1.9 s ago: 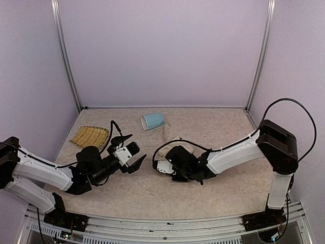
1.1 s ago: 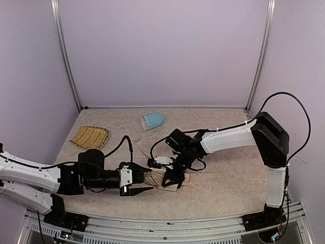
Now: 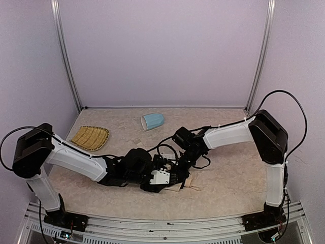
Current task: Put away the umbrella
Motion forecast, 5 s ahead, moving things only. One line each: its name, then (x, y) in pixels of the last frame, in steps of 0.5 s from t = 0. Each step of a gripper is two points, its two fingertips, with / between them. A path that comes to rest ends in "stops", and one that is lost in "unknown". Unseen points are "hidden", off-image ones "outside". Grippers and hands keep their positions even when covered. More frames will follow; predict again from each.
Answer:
beige and black folding umbrella: (169, 180) (173, 179) (175, 177) (176, 176) (176, 176) (173, 174) (170, 181) (170, 182) (171, 181) (173, 178) (173, 178)
robot's left gripper: (165, 169)/(164, 185) (167, 172)/(166, 185) (167, 173)/(167, 183) (167, 173)/(167, 182) (167, 173)/(167, 182) (152, 164)/(152, 184) (147, 163)/(149, 185) (160, 173)/(158, 194) (164, 181)/(163, 188) stops
robot's right gripper: (167, 187)/(168, 182) (175, 183)/(176, 173) (187, 176)/(189, 161) (179, 187)/(178, 170) (176, 179)/(175, 172) (173, 181)/(172, 176) (173, 189)/(172, 184) (170, 188)/(169, 185) (174, 186)/(174, 179) (187, 169)/(191, 153) (176, 191)/(174, 167)

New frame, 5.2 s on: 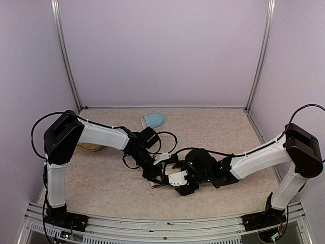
beige and black folding umbrella: (173, 178) (173, 178) (172, 179) (172, 180) (172, 182) (176, 181) (177, 178) (177, 178) (176, 179) (181, 160) (186, 139)
robot's left gripper: (164, 182)/(164, 186) (164, 178)/(164, 189) (146, 155)/(149, 178) (155, 168)/(155, 191) (164, 176)/(162, 190) (167, 179)/(166, 185) (168, 179)/(168, 184) (169, 180)/(168, 184) (167, 177)/(167, 186) (148, 144)/(152, 166) (156, 146)/(155, 168)
robot's right gripper: (175, 189)/(173, 168) (174, 183)/(173, 175) (174, 187)/(173, 180) (172, 188)/(172, 184) (173, 189)/(173, 186) (180, 187)/(181, 175) (185, 189)/(186, 166) (179, 191)/(177, 170) (175, 184)/(174, 175) (179, 175)/(179, 167) (187, 146)/(188, 136)

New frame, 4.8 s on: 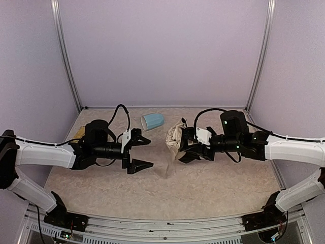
beige and black folding umbrella: (185, 144) (187, 131) (191, 113) (193, 105) (193, 105) (193, 106) (186, 122) (175, 156) (168, 187) (165, 188) (166, 186)
robot's left gripper: (150, 142)/(152, 164) (159, 139)/(164, 166) (165, 143)/(165, 169) (183, 147)/(183, 170) (189, 165)/(189, 167) (180, 165)/(180, 165) (162, 145)/(162, 145) (170, 126)/(170, 126) (166, 157)/(166, 157) (148, 116)/(157, 129) (142, 158)/(147, 175)
robot's right gripper: (185, 150)/(187, 141) (187, 139)/(187, 128) (193, 118)/(193, 105) (193, 117)/(193, 104) (193, 116)/(193, 103) (194, 114)/(195, 102) (194, 131)/(192, 119) (174, 167)/(171, 157) (167, 197)/(165, 189) (165, 197)/(163, 190) (165, 195)/(163, 189)

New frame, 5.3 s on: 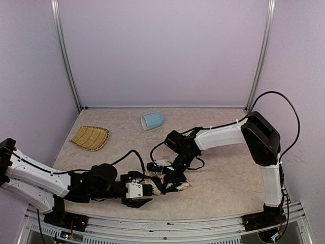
beige and black folding umbrella: (167, 185) (167, 185) (172, 186) (177, 186) (178, 186) (178, 186) (178, 179) (179, 172) (181, 173) (179, 181) (178, 183)
robot's left gripper: (150, 177)/(152, 199) (159, 180)/(159, 194) (168, 183)/(168, 190) (170, 185)/(169, 192) (169, 186)/(169, 193) (170, 186)/(169, 193) (166, 182)/(166, 188) (169, 176)/(169, 182) (174, 179)/(173, 183) (170, 185)/(169, 188) (169, 186)/(168, 188)
robot's right gripper: (165, 193)/(164, 189) (165, 192)/(164, 187) (176, 188)/(177, 178) (185, 174)/(188, 158) (190, 160)/(197, 159) (175, 165)/(177, 165) (175, 156)/(175, 156) (181, 152)/(181, 152) (186, 164)/(186, 164) (180, 176)/(180, 176) (174, 178)/(174, 178)

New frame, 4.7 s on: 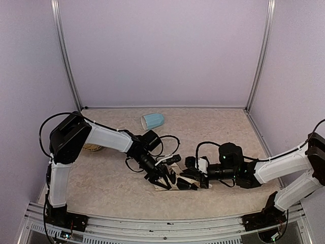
beige and black folding umbrella: (179, 181) (178, 183) (178, 181) (176, 180) (175, 180) (175, 180) (175, 180) (175, 180) (174, 179) (166, 176) (164, 176)
robot's left gripper: (171, 185)/(170, 188) (169, 187)/(168, 189) (169, 182)/(168, 184) (167, 169)/(165, 177) (166, 155)/(164, 167) (171, 178)/(170, 180) (170, 173)/(170, 173) (170, 173)/(170, 173) (169, 171)/(169, 171) (165, 166)/(165, 166) (161, 163)/(161, 163)
robot's right gripper: (180, 174)/(180, 174) (174, 181)/(174, 181) (174, 179)/(174, 179) (174, 180)/(174, 180) (174, 180)/(174, 180) (173, 179)/(173, 179) (175, 177)/(175, 165) (173, 187)/(180, 171) (173, 183)/(176, 177) (168, 186)/(170, 180) (170, 183)/(171, 175)

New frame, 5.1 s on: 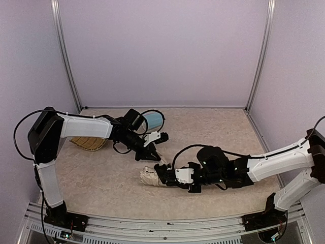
beige and black folding umbrella: (165, 176) (173, 149) (176, 121) (176, 105) (175, 100) (174, 94) (172, 102) (170, 121) (168, 140) (168, 161) (169, 169)
robot's left gripper: (159, 159)/(159, 159) (153, 153)/(153, 156) (148, 148)/(149, 168) (131, 97)/(141, 117) (171, 132)/(175, 153) (183, 130)/(186, 148) (177, 145)/(177, 145) (164, 144)/(164, 144) (172, 115)/(172, 116) (170, 143)/(170, 143) (170, 166)/(170, 166)
robot's right gripper: (172, 184)/(172, 177) (184, 160)/(185, 152) (184, 129)/(187, 121) (185, 109)/(187, 101) (184, 101)/(186, 93) (184, 102)/(186, 94) (188, 102)/(190, 94) (196, 120)/(196, 112) (179, 156)/(177, 149) (171, 176)/(170, 171) (174, 177)/(174, 174)

